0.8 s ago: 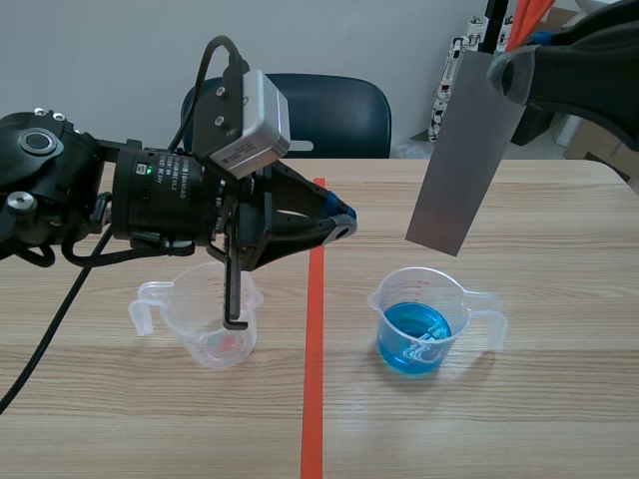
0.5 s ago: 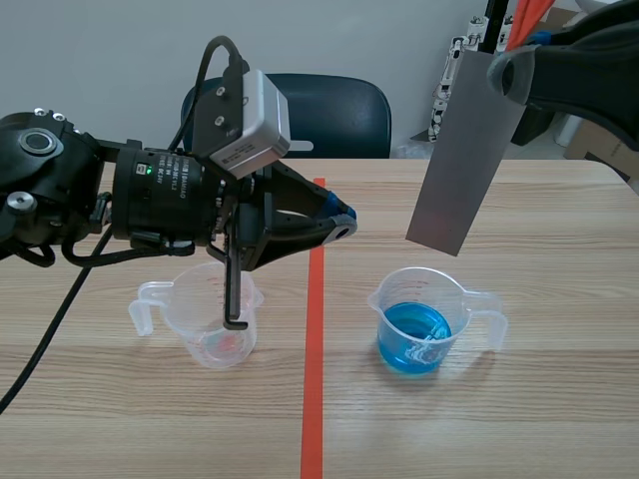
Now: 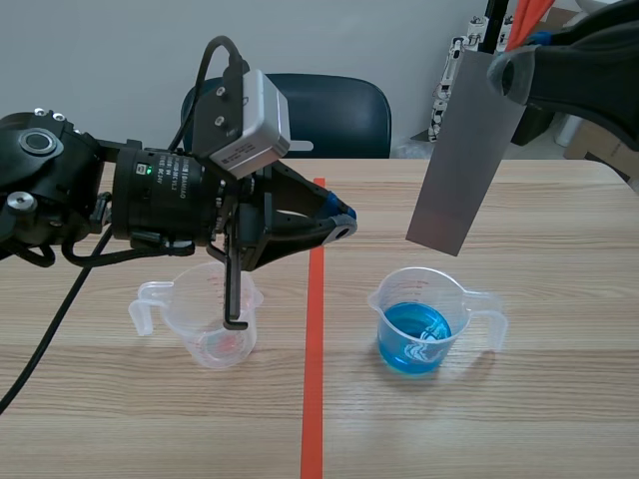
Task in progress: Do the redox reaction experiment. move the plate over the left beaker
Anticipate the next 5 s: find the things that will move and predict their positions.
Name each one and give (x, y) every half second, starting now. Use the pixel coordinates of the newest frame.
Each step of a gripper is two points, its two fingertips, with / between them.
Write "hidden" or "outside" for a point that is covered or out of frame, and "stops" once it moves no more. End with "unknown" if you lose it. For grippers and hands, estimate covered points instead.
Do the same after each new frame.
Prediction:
metal plate with orange tape tab: (470, 140) (461, 164) (405, 161) (348, 158) (289, 153) (238, 148) (199, 145) (169, 155) (148, 161) (150, 172) (154, 183)
robot's left gripper: (344, 210)/(344, 210) (344, 211)/(344, 211) (232, 248)/(232, 248) (70, 311)/(70, 311) outside (1, 462)/(1, 462) outside (39, 427)/(39, 427) outside/(72, 447) stops
robot's right gripper: (505, 68)/(505, 67) (489, 96)/(490, 94) (438, 110)/(438, 108) (361, 98)/(362, 97) (301, 94)/(302, 93) (226, 84)/(227, 83) (193, 77)/(195, 76) (149, 113)/(151, 112) (131, 99)/(133, 97) (138, 122)/(140, 121) (140, 126)/(142, 125)

